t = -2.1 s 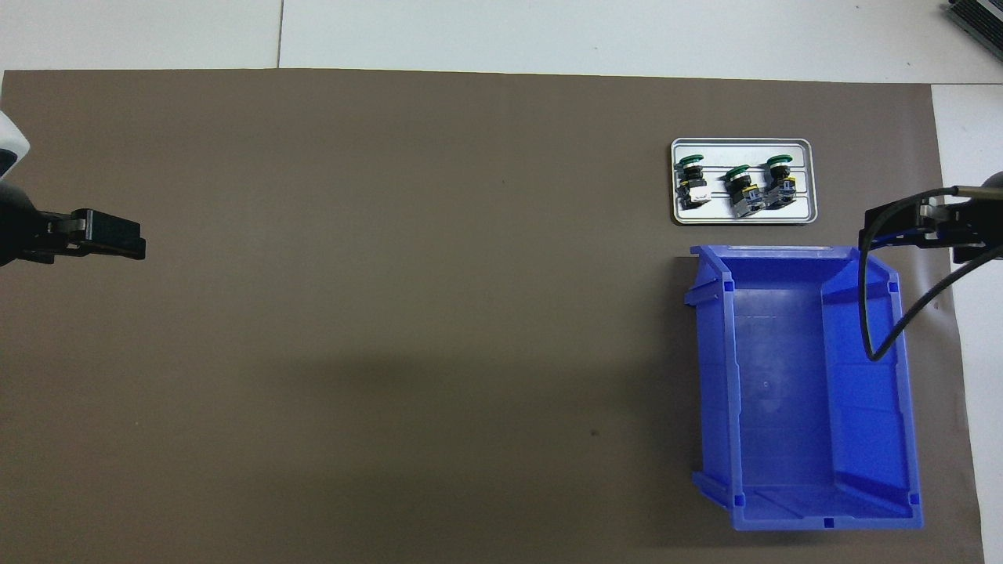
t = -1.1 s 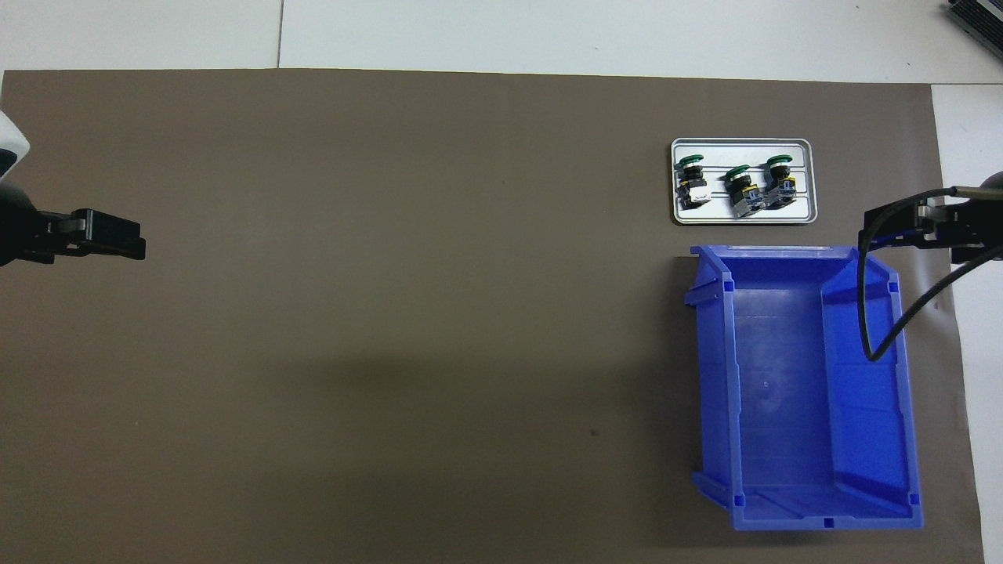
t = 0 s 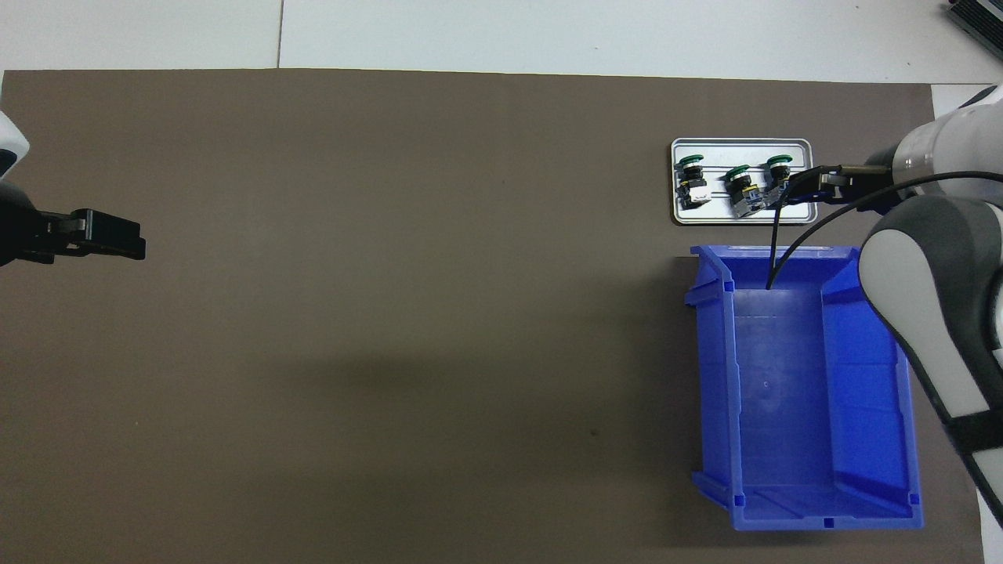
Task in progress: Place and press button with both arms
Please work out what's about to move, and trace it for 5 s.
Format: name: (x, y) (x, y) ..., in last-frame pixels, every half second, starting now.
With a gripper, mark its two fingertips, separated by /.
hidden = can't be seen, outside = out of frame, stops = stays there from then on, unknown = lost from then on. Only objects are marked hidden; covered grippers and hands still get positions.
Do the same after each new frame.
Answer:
green-capped push button: (743, 191) (743, 191) (743, 191) (743, 191) (749, 182) (755, 172) (742, 170) hidden hidden hidden hidden
robot's left gripper: (135, 247)/(47, 251) (135, 247)/(47, 251) (135, 247)/(47, 251) (135, 247)/(47, 251) (135, 247)/(47, 251) (135, 247)/(47, 251) (135, 247)/(47, 251) (135, 247)/(47, 251) (135, 247)/(47, 251) (147, 231)/(61, 234) (166, 245)/(81, 245)
robot's right gripper: (840, 194)/(782, 191) (805, 192)/(754, 190) (781, 189)/(735, 188) (763, 189)/(725, 191) (756, 197)/(731, 201) (766, 180)/(747, 183) (738, 188)/(718, 183) (607, 236)/(591, 221) (521, 292)/(511, 273) (465, 312)/(462, 291) (419, 311)/(420, 291)

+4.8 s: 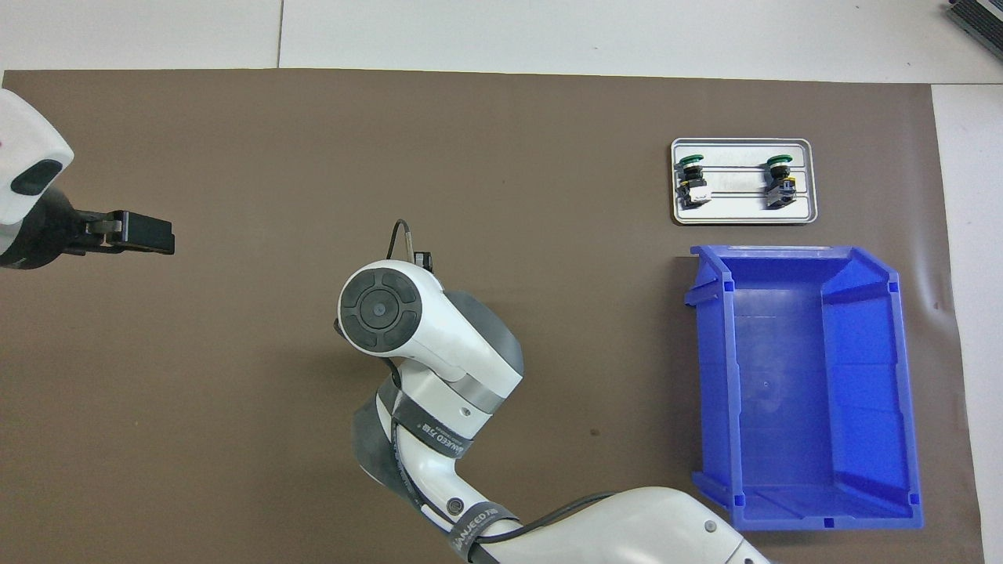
robot's left gripper: (163, 240)/(78, 241) (165, 247)/(81, 245) (180, 249)/(96, 245) (204, 231)/(126, 227) (268, 222)/(201, 199) (349, 268)/(305, 219) (411, 314)/(385, 257) (446, 325)/(430, 274) (454, 317)/(438, 269) (463, 328)/(446, 281) (460, 312)/(442, 265)
robot's right gripper: (428, 313)/(428, 292) (414, 310)/(415, 290) (430, 327)/(430, 308) (432, 336)/(432, 291) (501, 304)/(488, 244) (611, 289)/(572, 234) (753, 277)/(685, 249) (868, 257)/(788, 249) (921, 248)/(837, 235) (936, 270)/(848, 258) (928, 277)/(838, 269)

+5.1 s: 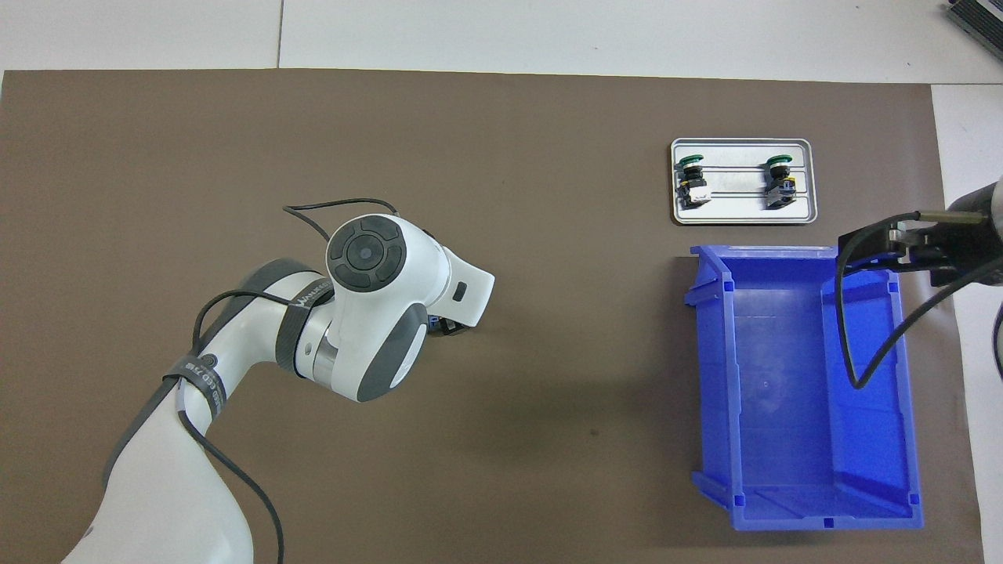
green-capped push button: (439, 321) hidden hidden hidden hidden hidden hidden hidden (387, 259) (338, 242) (317, 226)
robot's left gripper: (460, 319)/(442, 274) (462, 333)/(446, 289) (466, 342)/(451, 299) (470, 340)/(456, 301) (468, 335)/(458, 305) (467, 331)/(459, 310) (458, 320)/(450, 298) (439, 292)/(428, 272) (396, 269)/(387, 249) (347, 257)/(340, 236) (332, 234)/(324, 215)

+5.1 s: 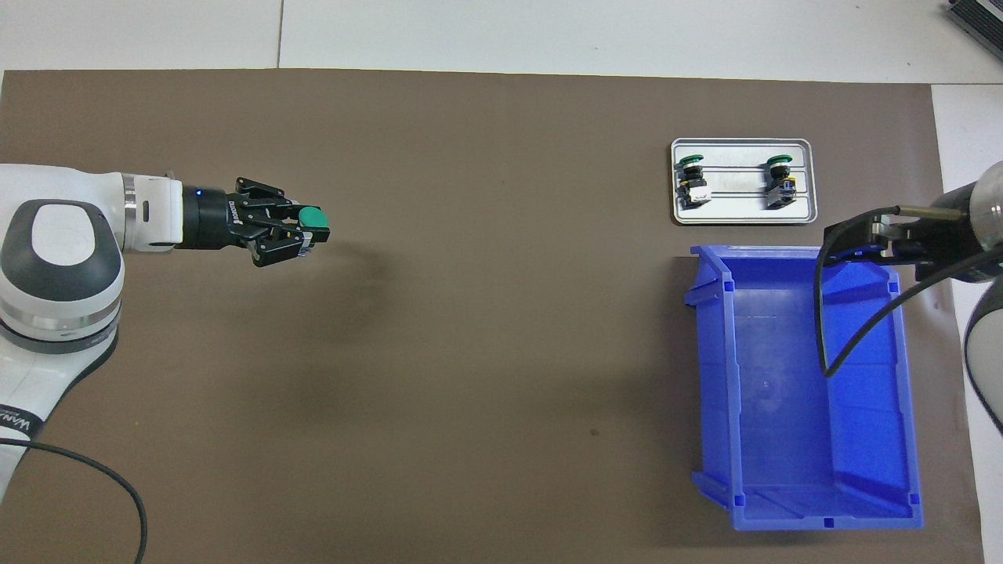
green-capped push button: (312, 222) (308, 242) (327, 279) (339, 300) (364, 326) (379, 345) (383, 353) (403, 350) (414, 350) stops
robot's left gripper: (326, 231)/(318, 212) (311, 256)/(305, 235) (340, 293)/(335, 271) (351, 317)/(347, 294) (377, 335)/(374, 311) (389, 359)/(388, 334) (384, 366)/(383, 341) (399, 361)/(397, 335) (427, 363)/(424, 337) stops

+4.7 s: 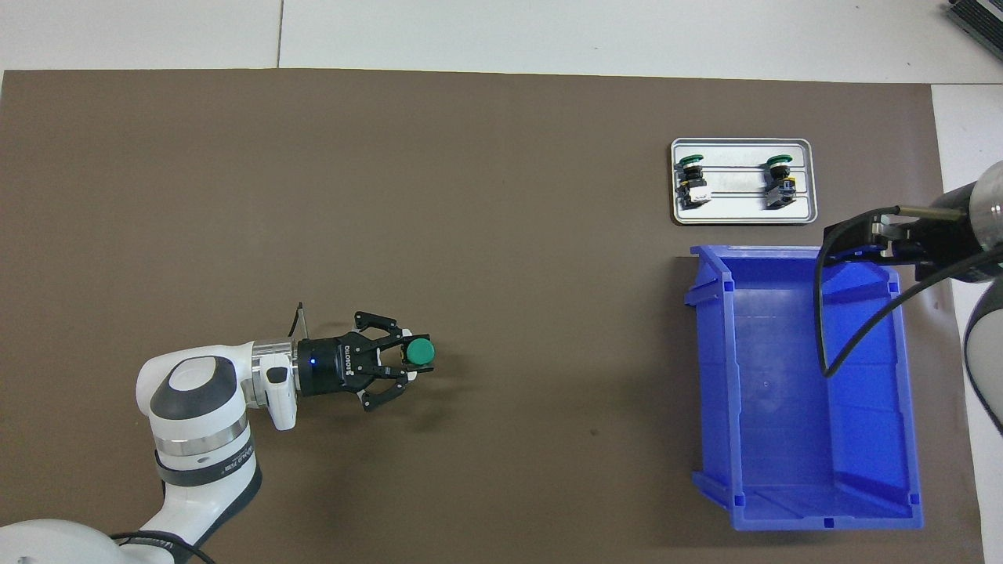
robot's left gripper: (433, 364)/(430, 339) (433, 366)/(429, 341) (431, 367)/(427, 342) (430, 368)/(426, 343) (427, 367)/(424, 343) (420, 375)/(415, 342) (413, 376)/(405, 333) (409, 345)/(398, 295) (398, 281)/(380, 232) (387, 250)/(363, 203) (365, 212)/(335, 169)

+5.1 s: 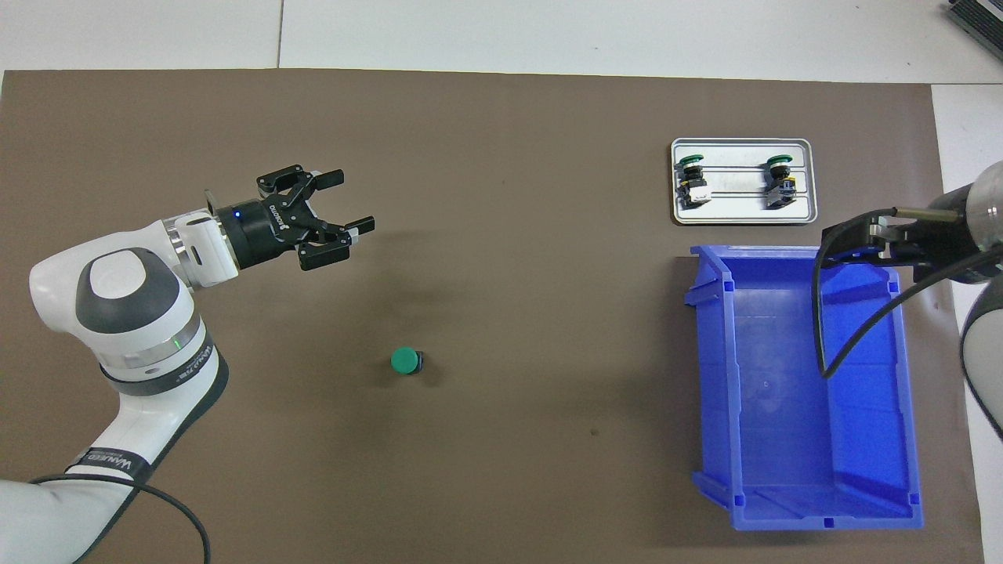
robot's left gripper: (363, 210)/(332, 167) (334, 208)/(298, 168) (319, 211)/(268, 187) (378, 261)/(320, 260) (377, 320)/(361, 320) (389, 338)/(388, 338) (391, 340)/(391, 340) (396, 345)/(396, 345) stops
robot's right gripper: (909, 272)/(822, 261) (846, 261)/(762, 257) (742, 277)/(665, 275) (733, 282)/(656, 277) (737, 282)/(660, 277) stops

